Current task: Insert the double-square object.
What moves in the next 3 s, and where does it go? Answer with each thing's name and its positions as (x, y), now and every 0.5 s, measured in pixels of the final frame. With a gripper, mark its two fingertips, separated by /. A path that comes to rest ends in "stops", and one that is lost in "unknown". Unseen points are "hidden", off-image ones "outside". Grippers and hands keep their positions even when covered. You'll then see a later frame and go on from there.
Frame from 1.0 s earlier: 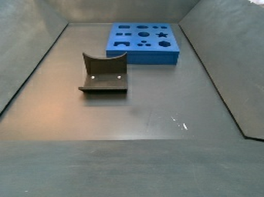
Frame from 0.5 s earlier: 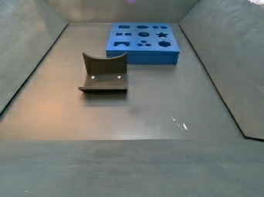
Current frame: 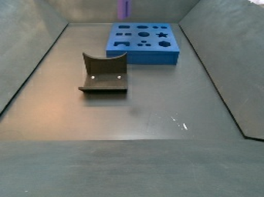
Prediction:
purple double-square peg: (124, 7) (119, 16) (120, 17) (121, 18) (124, 20) (124, 24) (123, 30)
robot gripper: outside (123, 11)/(118, 9) (122, 12)/(119, 10) (122, 14)/(122, 11) (124, 16)/(124, 13) (124, 21)/(124, 18) (123, 30)/(123, 26)

